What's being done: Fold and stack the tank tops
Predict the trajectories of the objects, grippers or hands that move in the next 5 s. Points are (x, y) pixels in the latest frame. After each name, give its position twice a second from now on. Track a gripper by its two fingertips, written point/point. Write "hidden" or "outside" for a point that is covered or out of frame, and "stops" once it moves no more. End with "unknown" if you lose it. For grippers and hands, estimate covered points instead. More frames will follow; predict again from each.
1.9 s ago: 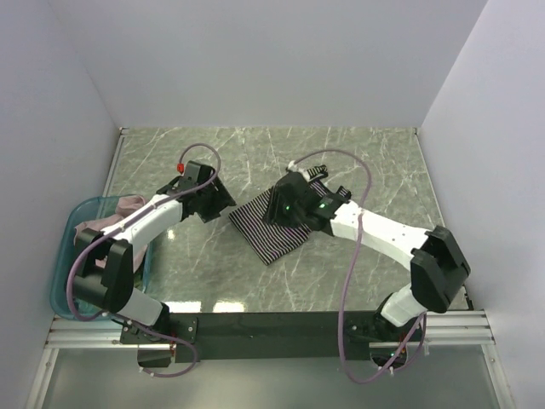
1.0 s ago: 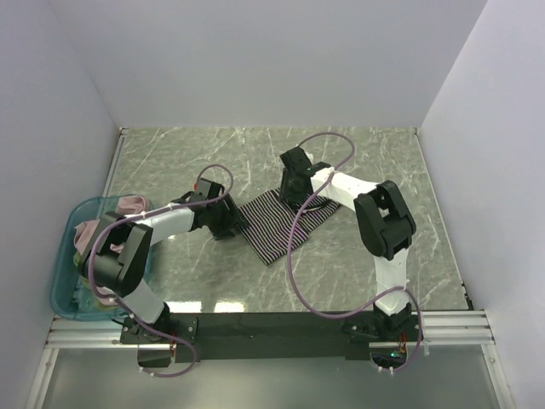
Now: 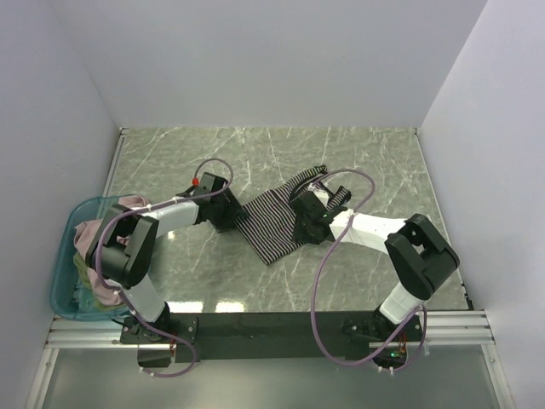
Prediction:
black and white striped tank top: (281, 215) (286, 212) (290, 207) (292, 204) (293, 204) (294, 205) (288, 217) (282, 229) (277, 246) (279, 243) (280, 236)
robot's left gripper: (235, 227)/(247, 217) (234, 227)/(246, 218) (236, 233)/(250, 225) (243, 230)/(254, 224) (251, 229)/(252, 228) (257, 237)/(257, 237) (256, 244)/(256, 244) (254, 259)/(254, 259) (243, 285)/(243, 285) (253, 262)/(253, 262) (247, 247)/(247, 247)
robot's right gripper: (296, 238)/(305, 239) (307, 230)/(316, 233) (313, 214)/(325, 218) (301, 250)/(314, 254) (298, 255)/(310, 262) (303, 248)/(315, 256) (308, 253)/(315, 258) (310, 265)/(310, 265) (302, 292)/(302, 292) (302, 275)/(302, 275) (305, 266)/(305, 266)

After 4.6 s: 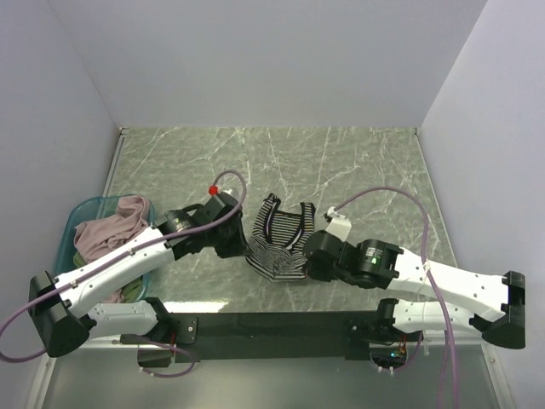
black and white striped tank top: (280, 240) (281, 230) (287, 205) (289, 189) (290, 190) (284, 207) (284, 207) (284, 207) (284, 207) (273, 211) (260, 221)
robot's left gripper: (250, 253)/(250, 253) (247, 246)/(247, 246) (261, 205)/(261, 205) (265, 169)/(274, 160) (265, 146)/(272, 139) (227, 193)/(235, 184) (245, 247)/(256, 241) (252, 252)/(261, 244) (262, 244)/(263, 244) (234, 245)/(234, 245) (223, 264)/(226, 262)
robot's right gripper: (305, 268)/(305, 268) (305, 263)/(305, 263) (308, 225)/(308, 226) (311, 178)/(320, 186) (311, 158)/(325, 163) (281, 190)/(298, 186) (296, 218)/(313, 217) (291, 201)/(308, 200) (292, 203)/(309, 202) (281, 211)/(298, 208) (255, 244)/(271, 235)

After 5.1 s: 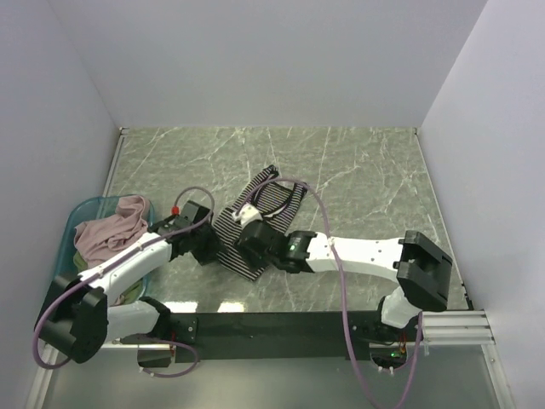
black and white striped tank top: (256, 223) (255, 223) (254, 223) (255, 222) (255, 222) (256, 221) (256, 221) (245, 225) (239, 228) (243, 228) (249, 226)
robot's left gripper: (219, 259)/(227, 252) (201, 255)/(210, 246) (200, 257)/(206, 250) (205, 244)/(205, 244) (200, 246)/(206, 240) (198, 244)/(205, 236) (204, 235)/(204, 235) (192, 219)/(192, 219) (187, 193)/(187, 193) (219, 185)/(219, 185) (248, 182)/(248, 182)
robot's right gripper: (247, 259)/(262, 247) (242, 286)/(254, 271) (248, 283)/(256, 272) (250, 273)/(250, 272) (245, 278)/(251, 268) (241, 280)/(248, 269) (244, 272)/(244, 272) (215, 270)/(215, 270) (206, 248)/(206, 248) (232, 238)/(232, 238) (255, 235)/(255, 235)

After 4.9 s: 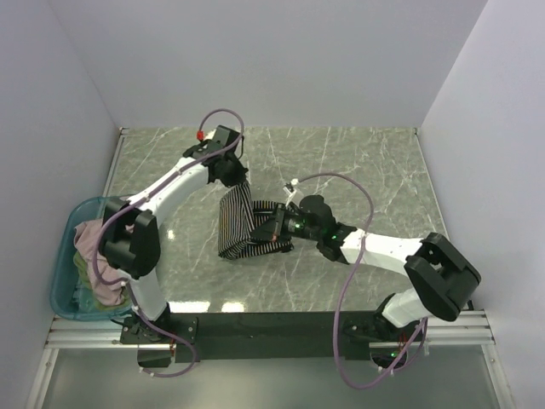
black and white striped tank top: (248, 226) (255, 226) (263, 220) (266, 221) (266, 221) (267, 221) (273, 223) stops
robot's left gripper: (244, 180)/(244, 180) (265, 188)/(265, 188) (284, 185)/(291, 182) (246, 168)/(256, 161) (230, 209)/(240, 203) (234, 213)/(244, 208) (239, 220)/(249, 216) (242, 211)/(250, 208) (255, 240)/(255, 240) (254, 233)/(265, 230) (242, 220)/(257, 216)
robot's right gripper: (251, 234)/(251, 234) (273, 243)/(273, 243) (284, 249)/(290, 252) (284, 212)/(295, 215) (285, 216)/(296, 217) (292, 216)/(292, 216) (301, 222)/(301, 222) (295, 208)/(300, 209) (283, 207)/(285, 209) (288, 206)/(290, 208) (294, 189)/(299, 193)

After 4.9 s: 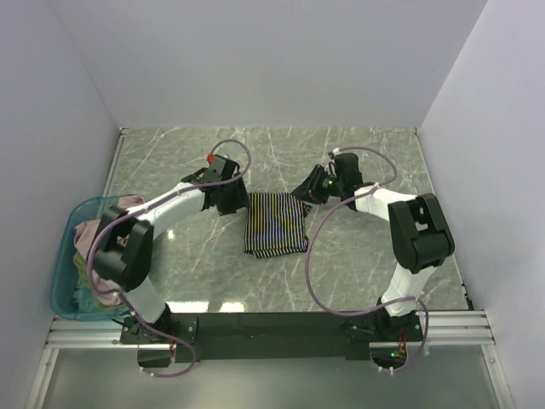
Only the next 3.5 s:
black and white striped tank top: (276, 224) (275, 214) (260, 193) (208, 152) (170, 149) (156, 149) (148, 149) (143, 147)
robot's left gripper: (238, 212)/(252, 207) (250, 216)/(260, 213) (245, 186)/(245, 186) (180, 158)/(180, 158) (149, 161)/(149, 161) (134, 165)/(134, 162) (124, 151)/(126, 133) (217, 163)/(232, 152)
robot's right gripper: (292, 193)/(296, 196) (299, 193)/(305, 196) (306, 196)/(312, 198) (308, 199)/(315, 201) (302, 204)/(309, 206) (300, 205)/(308, 206) (297, 205)/(309, 206) (303, 191)/(319, 193)

